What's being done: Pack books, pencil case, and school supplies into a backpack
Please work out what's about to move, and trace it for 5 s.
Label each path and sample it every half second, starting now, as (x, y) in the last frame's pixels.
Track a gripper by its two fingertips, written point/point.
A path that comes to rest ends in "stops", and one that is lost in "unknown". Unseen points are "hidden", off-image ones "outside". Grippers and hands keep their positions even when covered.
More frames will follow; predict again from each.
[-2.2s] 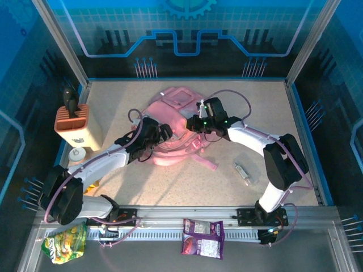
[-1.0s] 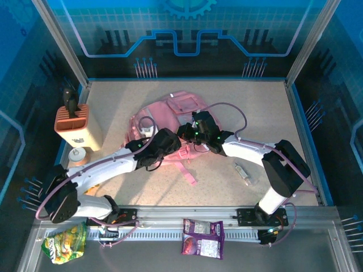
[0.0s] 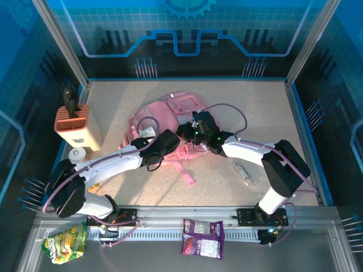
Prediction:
robot's left gripper: (148, 148)/(164, 140) (151, 145)/(167, 137) (153, 145)/(170, 136) (151, 146)/(166, 138) (149, 145)/(158, 140) (146, 144)/(157, 139) (150, 139)/(159, 138) (155, 139)/(160, 139) (157, 140)/(159, 140) (152, 139)/(152, 139) (173, 139)/(174, 139)
robot's right gripper: (177, 129)/(177, 129) (177, 129)/(177, 129) (177, 129)/(177, 129) (177, 128)/(177, 128) (176, 128)/(176, 128) (177, 127)/(177, 127) (177, 128)/(177, 128) (178, 127)/(178, 127) (178, 127)/(178, 127) (181, 125)/(181, 125) (189, 113)/(191, 114)

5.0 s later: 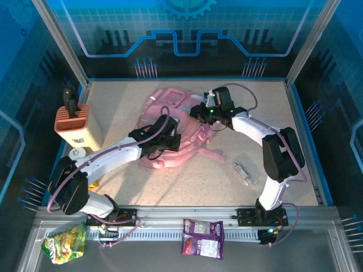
robot's left gripper: (174, 139)/(175, 139) (182, 142)/(183, 142) (182, 142)/(183, 142) (173, 143)/(174, 143) (169, 145)/(169, 145) (177, 147)/(177, 147) (173, 147)/(174, 147) (157, 146)/(157, 146) (151, 143)/(155, 144) (155, 151)/(172, 150) (169, 157)/(187, 156)
robot's right gripper: (190, 112)/(192, 114) (193, 119)/(201, 125) (185, 130)/(187, 132) (192, 131)/(192, 131) (196, 122)/(198, 124) (195, 126)/(203, 130) (195, 126)/(195, 126) (199, 120)/(199, 121) (199, 121)/(202, 122) (215, 133)/(233, 140) (233, 159)/(251, 169)

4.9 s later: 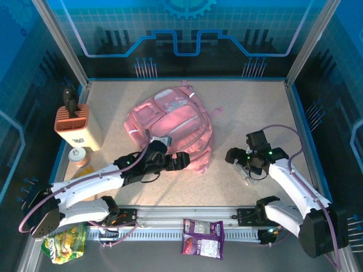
small clear stationery case: (243, 174) (243, 174) hidden hidden hidden hidden hidden hidden (222, 147) (220, 175) (220, 176)
robot's left gripper: (167, 156)/(185, 155) (172, 158)/(191, 157) (169, 156)/(188, 156) (170, 150)/(190, 152) (172, 148)/(192, 152) (173, 149)/(193, 153) (172, 149)/(192, 153) (163, 141)/(184, 146) (165, 131)/(182, 144) (166, 127)/(178, 137) (169, 128)/(175, 133)
robot's right gripper: (230, 156)/(248, 165) (234, 165)/(252, 175) (219, 174)/(237, 179) (225, 174)/(245, 178) (225, 172)/(240, 175) (225, 172)/(238, 174) (226, 172)/(235, 173) (227, 161)/(237, 162) (217, 152)/(227, 152) (212, 149)/(222, 149) (214, 172)/(230, 172)

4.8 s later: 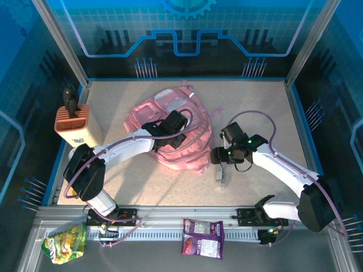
pink backpack: (172, 127) (171, 126) (172, 126) (174, 127) (176, 128) (177, 128) stops
small clear stationery case: (220, 176) (220, 176) (220, 176) (217, 154) (203, 138) (191, 130) (185, 131) (178, 136) (175, 138) hidden hidden
robot's left gripper: (168, 127)/(176, 134) (166, 122)/(172, 126) (171, 124)/(171, 124) (174, 122)/(174, 123) (173, 122)/(174, 122) (174, 120)/(175, 120) (175, 120)/(176, 120) (172, 118)/(173, 118) (175, 123)/(184, 123) (149, 133)/(160, 128) (158, 132)/(166, 127)
robot's right gripper: (214, 157)/(228, 157) (211, 178)/(228, 179) (216, 178)/(226, 178) (220, 168)/(228, 168) (198, 138)/(206, 137) (186, 126)/(196, 126) (186, 131)/(194, 132) (178, 128)/(183, 130) (199, 128)/(208, 129) (197, 142)/(210, 141) (198, 147)/(211, 145)

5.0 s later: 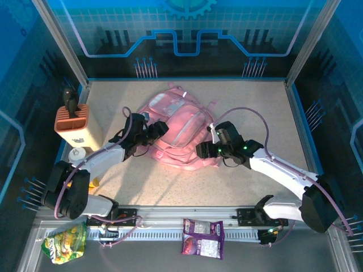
pink backpack: (179, 129) (189, 131) (189, 131) (188, 131) (188, 131) (187, 130) (186, 130) (186, 130) (186, 129) (185, 129) (179, 127)
robot's left gripper: (158, 132)/(165, 126) (179, 140)/(183, 137) (180, 141)/(183, 138) (179, 141)/(183, 138) (178, 141)/(182, 138) (166, 138)/(171, 135) (173, 145)/(180, 140) (185, 149)/(189, 140) (195, 146)/(197, 137) (200, 140)/(201, 136) (194, 137)/(194, 136)
robot's right gripper: (198, 147)/(211, 145) (196, 152)/(208, 151) (193, 150)/(202, 151) (195, 149)/(200, 149) (198, 148)/(200, 148) (211, 143)/(212, 143) (211, 142)/(211, 142) stops

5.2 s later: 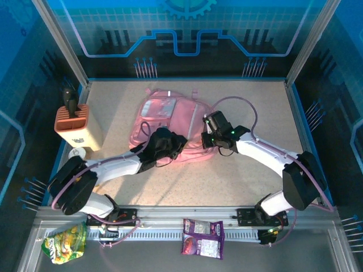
pink backpack: (175, 127) (171, 133) (172, 135) (176, 135) (180, 134) (180, 134) (180, 134) stops
robot's left gripper: (184, 139)/(184, 138) (166, 147)/(167, 146) (157, 143)/(158, 142) (145, 129)/(153, 124) (163, 148)/(170, 137) (177, 143)/(179, 140) (174, 139)/(174, 138) (168, 137)/(168, 137) (153, 139)/(165, 132) (105, 137)/(126, 131) (113, 135)/(132, 133)
robot's right gripper: (207, 136)/(207, 136) (203, 134)/(203, 134) (200, 152)/(200, 152) (190, 151)/(190, 151) (190, 152)/(191, 152) (191, 151)/(191, 151) (197, 146)/(197, 146) (203, 136)/(203, 136) (208, 127)/(221, 126) (244, 129)/(263, 135) (237, 131)/(256, 131)

